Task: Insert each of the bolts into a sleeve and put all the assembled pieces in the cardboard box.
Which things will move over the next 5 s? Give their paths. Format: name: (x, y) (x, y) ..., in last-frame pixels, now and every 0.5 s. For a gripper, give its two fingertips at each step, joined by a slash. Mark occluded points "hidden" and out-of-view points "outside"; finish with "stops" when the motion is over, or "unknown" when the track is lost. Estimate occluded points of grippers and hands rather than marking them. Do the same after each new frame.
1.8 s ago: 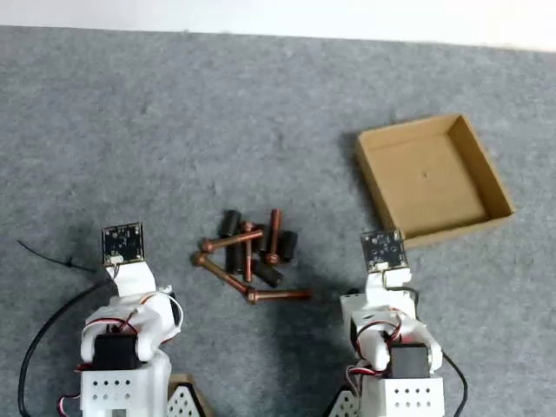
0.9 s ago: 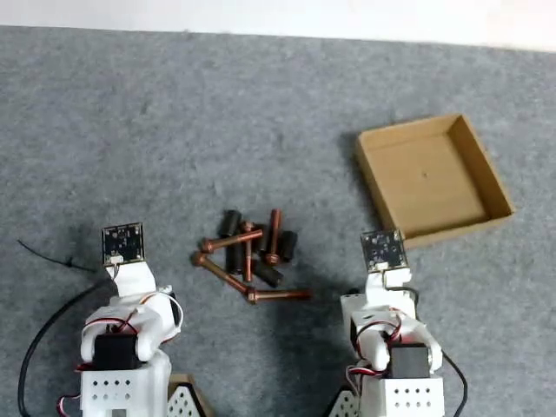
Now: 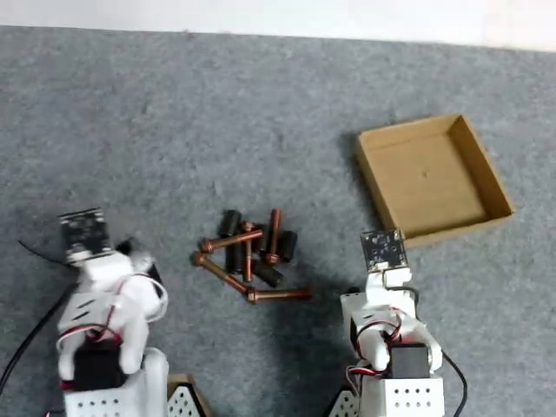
cardboard box: (434, 178) (434, 178) (434, 178) (434, 178) (434, 178) (434, 177) (431, 178) (426, 181) (422, 182) (426, 182) (421, 193)
left gripper: (127, 241)/(134, 239) (108, 202)/(114, 201) (127, 223)/(133, 222) (146, 243)/(152, 243) (149, 247)/(156, 248) stops
right gripper: (351, 290)/(358, 288) (375, 293)/(382, 292) (374, 275)/(382, 274) (373, 258)/(381, 256) (367, 212)/(382, 209) (366, 180)/(386, 177) (369, 180)/(388, 178) (365, 182)/(381, 181) (362, 182)/(374, 182) (361, 183)/(370, 183) (356, 191)/(364, 191)

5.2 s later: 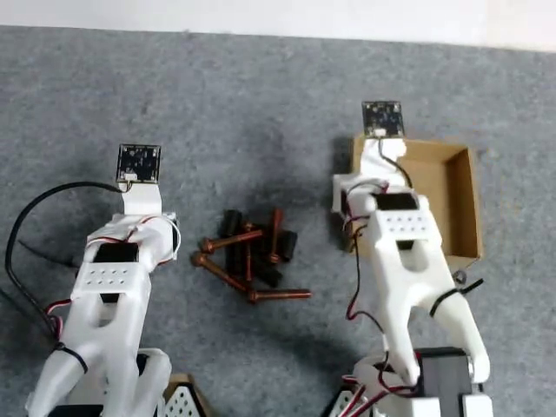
cardboard box: (414, 201) (414, 199) (422, 199) (428, 199) (429, 196) (425, 187) (414, 163) (410, 151) stops
right gripper: (352, 196)/(360, 196) (349, 195)/(357, 194) (354, 192)/(362, 192) (358, 192)/(366, 192) (362, 195)/(370, 195) (362, 187)/(370, 187) (354, 165)/(362, 164) (345, 163)/(356, 161) (337, 163)/(355, 159) (341, 152)/(361, 150) (347, 127)/(367, 127)

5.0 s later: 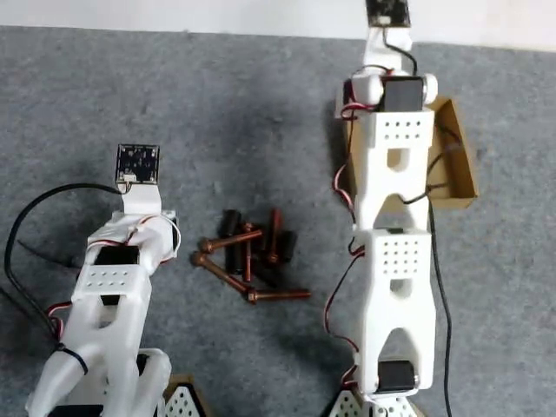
right gripper: (347, 127)/(367, 127) (311, 159)/(331, 156) (295, 206)/(315, 201) (284, 251)/(303, 244) (282, 253)/(301, 246) (283, 252)/(303, 245) (285, 250)/(306, 243) (282, 249)/(303, 243) (280, 248)/(300, 242) (275, 255)/(292, 249) (288, 245)/(305, 241)

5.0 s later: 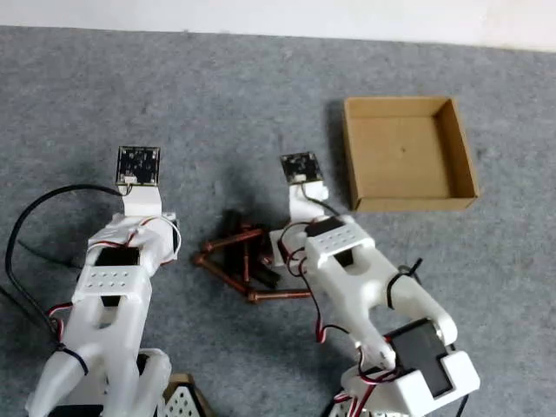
copper bolt: (231, 241) (231, 241) (231, 241) (231, 241) (231, 241) (231, 241) (231, 241) (231, 241) (231, 241) (231, 241) (212, 229)
left gripper: (149, 248)/(156, 249) (149, 248)/(156, 249) (149, 248)/(156, 249) (156, 247)/(163, 249) (168, 246)/(177, 250) (185, 245)/(198, 255) (202, 244)/(219, 259) (204, 240)/(221, 255) (208, 237)/(221, 252) (211, 240)/(218, 249) (193, 232)/(201, 240)
right gripper: (288, 245)/(305, 241) (298, 240)/(315, 236) (308, 235)/(325, 233) (309, 238)/(326, 235) (307, 240)/(325, 238) stops

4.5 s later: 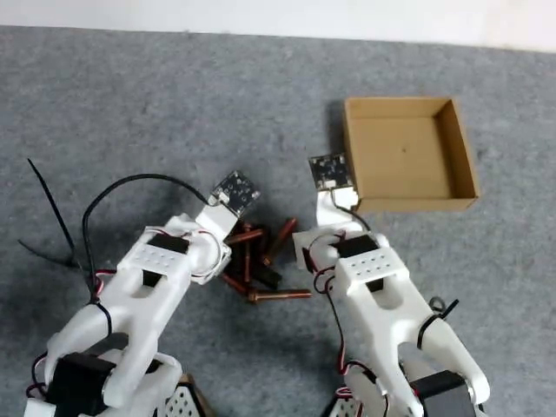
copper bolt: (231, 241) (212, 229) (193, 218) (176, 213) (169, 228) (166, 249) (163, 269) (161, 262) (160, 248) (159, 237) (156, 243)
left gripper: (211, 240)/(218, 249) (193, 232)/(201, 240) (176, 224)/(183, 231) (160, 220)/(167, 226) (151, 234)/(157, 242) (150, 247)/(152, 256) (150, 261)/(147, 270) (148, 252)/(144, 262) (146, 238)/(142, 249) (141, 227)/(141, 236) (127, 228)/(146, 224)
right gripper: (307, 244)/(324, 242) (307, 245)/(324, 242) (307, 245)/(325, 242) (309, 245)/(326, 242) (314, 243)/(332, 240) (316, 235)/(333, 231) (317, 227)/(335, 222) stops

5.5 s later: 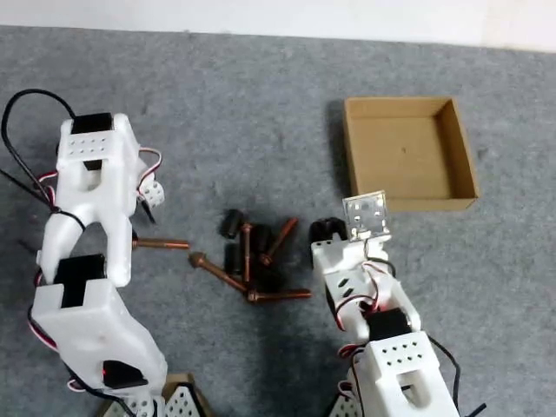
copper bolt: (156, 243) (157, 240) (159, 235) (158, 232) (152, 228) (147, 223) (165, 212) (199, 197) (219, 201) (235, 210) (251, 219)
black sleeve: (327, 231) (327, 231) (327, 231) (327, 231) (318, 234) (309, 236) (298, 241) (285, 246) (283, 249) (283, 252) (283, 254)
left gripper: (135, 239)/(155, 223) (145, 248)/(163, 233) (148, 244)/(162, 229) (156, 237)/(164, 228) (149, 228)/(158, 220) (142, 220)/(153, 212) (160, 206)/(171, 200) (193, 190)/(207, 185) (213, 194)/(227, 189) (229, 202)/(243, 199) (245, 211)/(260, 208)
right gripper: (317, 224)/(335, 220) (317, 224)/(335, 220) (317, 224)/(335, 220) (317, 224)/(335, 220) (308, 227)/(326, 222) (298, 231)/(317, 224) (286, 236)/(304, 228) (273, 244)/(289, 234) (270, 248)/(285, 236) (269, 251)/(284, 239) (269, 254)/(283, 241)

